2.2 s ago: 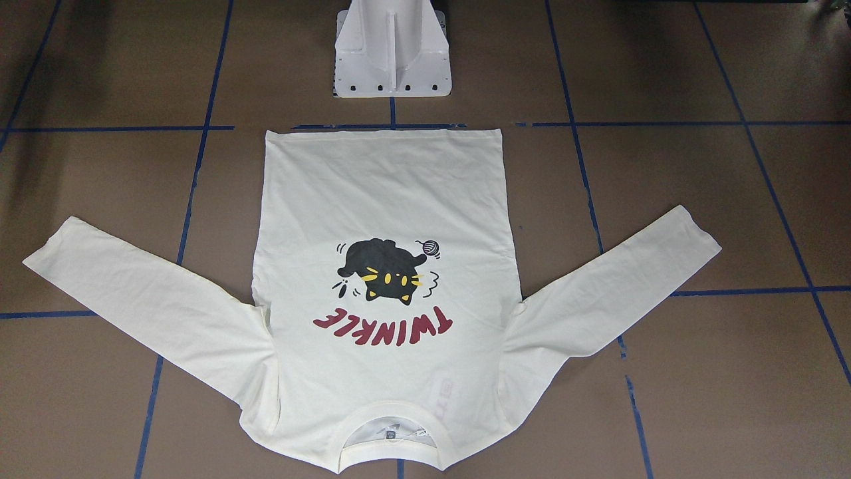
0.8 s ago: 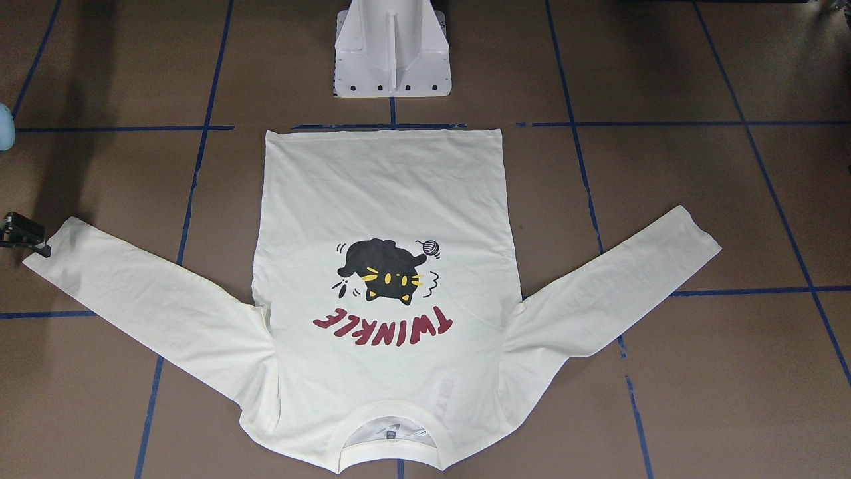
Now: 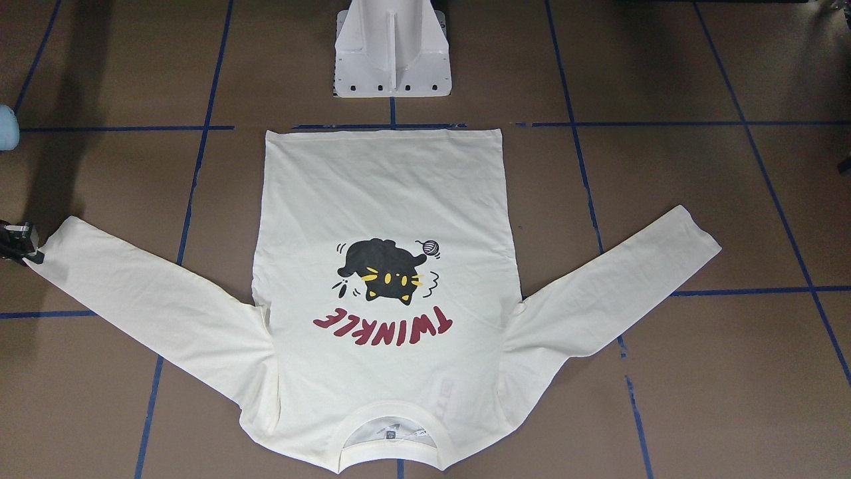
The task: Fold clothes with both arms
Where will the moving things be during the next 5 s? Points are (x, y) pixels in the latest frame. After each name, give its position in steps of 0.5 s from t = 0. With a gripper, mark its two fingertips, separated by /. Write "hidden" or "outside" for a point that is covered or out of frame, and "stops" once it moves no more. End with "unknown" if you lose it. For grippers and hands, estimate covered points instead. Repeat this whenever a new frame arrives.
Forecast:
white long-sleeved shirt: (382, 302) (386, 302) (397, 302) (409, 302) (419, 302) stops
robot's left gripper: outside/(844, 173) outside/(840, 173) outside/(839, 172) outside/(839, 173) outside/(839, 174) (829, 205)/(786, 187) (762, 236)/(722, 230) (730, 247)/(695, 244) (719, 252)/(704, 251) (709, 252)/(708, 252) (739, 252)/(706, 251)
robot's right gripper: (43, 261)/(32, 263) (71, 268)/(70, 268) (251, 258)/(250, 258) (464, 240)/(462, 240) (535, 232)/(529, 232) (563, 220)/(523, 222) (442, 202)/(395, 203) (364, 201)/(321, 199) (359, 202)/(316, 199) (355, 204)/(312, 201) (348, 203)/(306, 200)

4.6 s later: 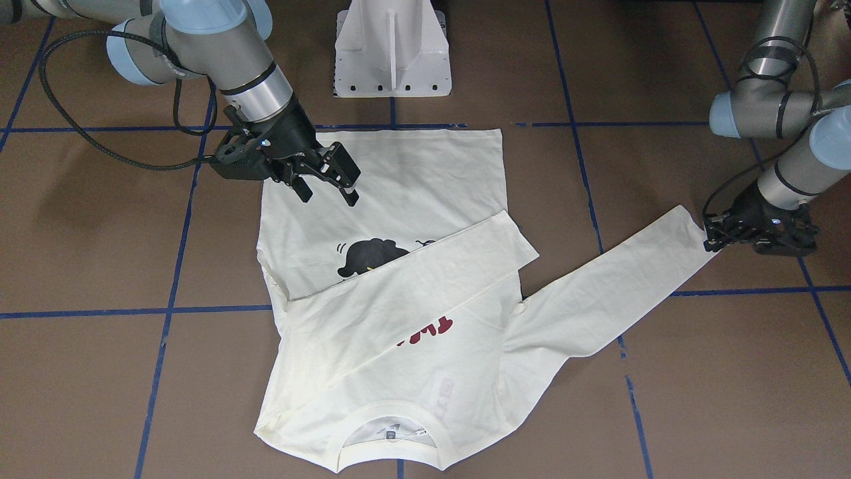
white long-sleeved shirt: (419, 302) (419, 302) (419, 302) (419, 302) (419, 302) (418, 302) (409, 303) (397, 303) (388, 302) stops
robot's left gripper: (712, 251)/(708, 251) (739, 252)/(706, 251) (736, 252)/(705, 251) (729, 251)/(700, 250) (715, 252)/(701, 251) (695, 246)/(694, 246) (606, 235)/(605, 235) (380, 220)/(379, 219) (258, 217)/(256, 217) (322, 225)/(288, 220) (454, 217)/(420, 210)
robot's right gripper: (355, 204)/(312, 201) (348, 203)/(305, 199) (347, 202)/(305, 199) (347, 202)/(305, 199) (346, 203)/(304, 199) (344, 201)/(302, 198) (286, 176)/(246, 173) (192, 173)/(153, 170) (138, 174)/(98, 172) (173, 182)/(133, 179) (284, 155)/(246, 152)

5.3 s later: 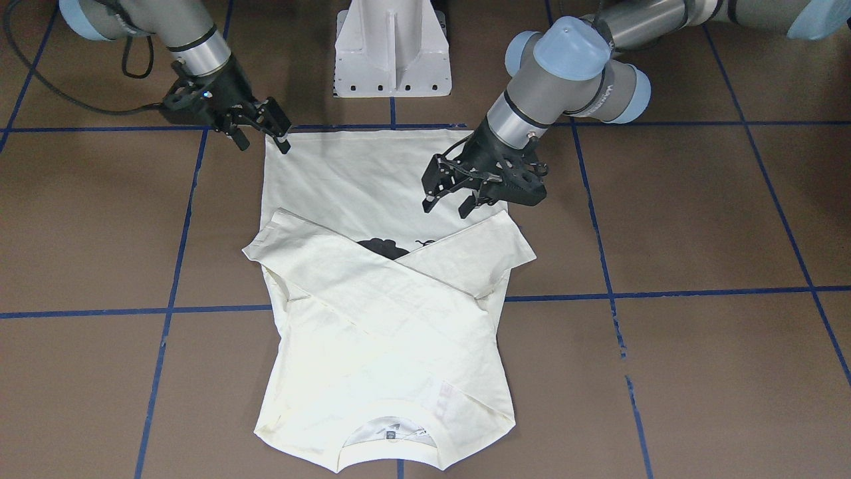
robot's left gripper: (473, 216)/(440, 211) (478, 219)/(444, 214) (480, 219)/(445, 215) (481, 220)/(446, 216) (483, 220)/(448, 216) (487, 217)/(453, 214) (502, 183)/(465, 184) (516, 142)/(484, 150) (511, 133)/(485, 141) (498, 134)/(493, 136) (489, 125)/(489, 125)
robot's right gripper: (297, 141)/(262, 137) (292, 135)/(264, 128) (285, 139)/(263, 132) (280, 141)/(263, 136) (279, 140)/(268, 137) (275, 138)/(274, 138) (279, 131)/(278, 131) stops

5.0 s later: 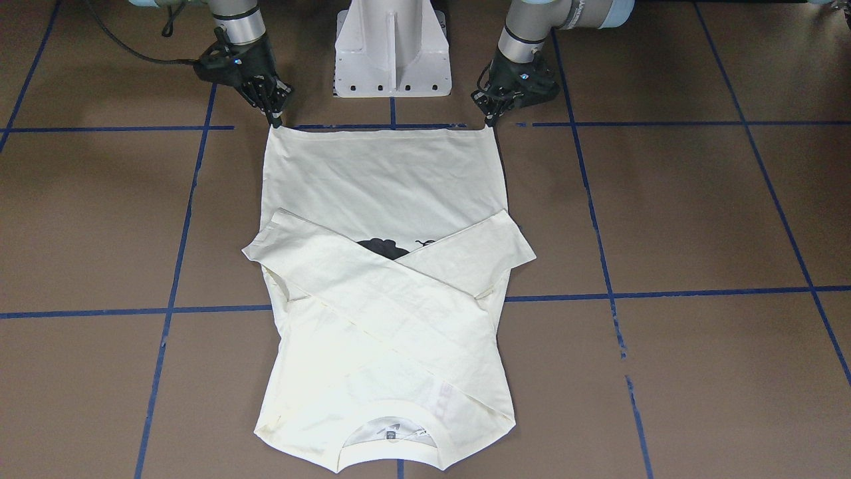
white long-sleeved shirt: (386, 302) (390, 290) (394, 279) (398, 279) (401, 291) (405, 303) (406, 311) stops
robot's left gripper: (489, 124)/(489, 124) (502, 82)/(502, 82) (499, 97)/(499, 97) (509, 196)/(509, 196) (553, 284)/(552, 284) (569, 317)/(568, 317) (572, 325)/(572, 325) (573, 326)/(573, 326) (577, 329)/(568, 333) (588, 338)/(576, 342) (593, 344)/(581, 348)
robot's right gripper: (278, 126)/(277, 126) (276, 91)/(275, 91) (271, 114)/(270, 114) (271, 205)/(270, 204) (254, 291)/(252, 290) (265, 336)/(264, 335) (266, 366)/(265, 365) (263, 376)/(262, 376) (276, 373)/(268, 370) (293, 361)/(273, 354) (280, 275)/(255, 267)

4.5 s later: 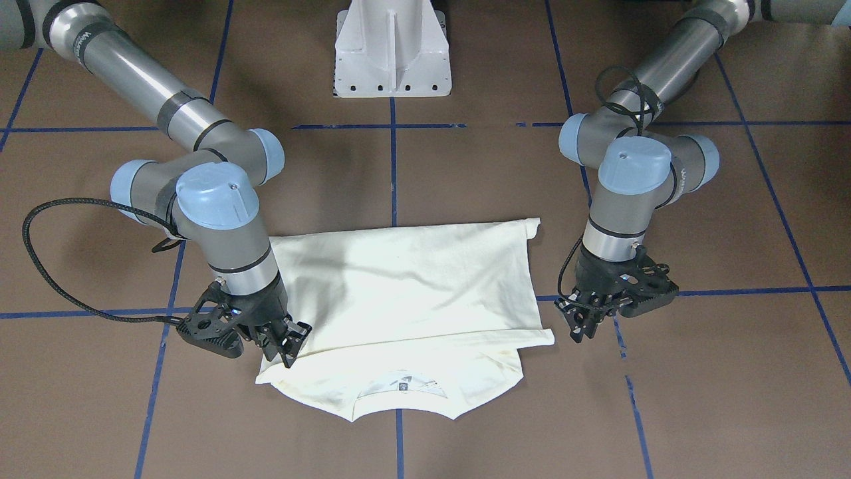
white long-sleeved shirt: (402, 313) (402, 313) (402, 313) (402, 313) (402, 313) (374, 266) (341, 210) (318, 172) stops
robot's left gripper: (587, 337)/(575, 342) (593, 344)/(581, 348) (594, 343)/(582, 347) (603, 348)/(591, 352) (603, 348)/(591, 353) (602, 349)/(590, 353) (569, 328)/(555, 331) (503, 216)/(477, 215) (454, 168)/(429, 172) (447, 175)/(428, 180) (450, 185)/(432, 190)
robot's right gripper: (292, 365)/(274, 359) (280, 283)/(256, 275) (280, 247)/(254, 238) (284, 252)/(259, 243) (276, 247)/(270, 245) (272, 211)/(270, 211) (269, 84)/(267, 84) (288, 51)/(270, 48) (267, 111)/(233, 103) (250, 141)/(217, 133) (250, 148)/(217, 139)

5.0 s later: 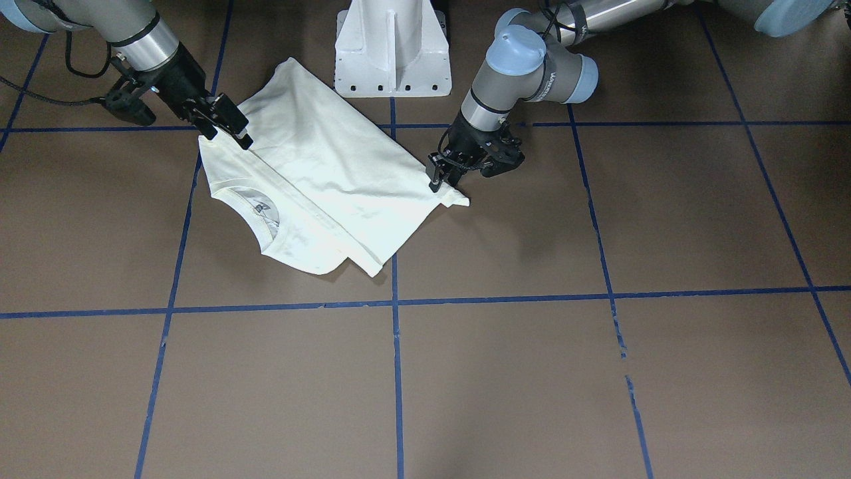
white long-sleeved shirt: (318, 172) (320, 173) (330, 190) (356, 238) (373, 277) (386, 306) stops
robot's left gripper: (450, 185)/(432, 191) (449, 192)/(441, 195) (455, 208)/(453, 208) (463, 292)/(461, 293) (466, 397)/(463, 398) (474, 362)/(449, 368) (501, 305)/(477, 306) stops
robot's right gripper: (250, 148)/(217, 139) (256, 153)/(223, 144) (258, 154)/(225, 145) (272, 157)/(239, 149) (283, 159)/(249, 152) (313, 181)/(278, 173) (348, 192)/(304, 190) (366, 198)/(322, 202) (352, 204)/(308, 209) (298, 201)/(252, 208) (301, 192)/(254, 197)

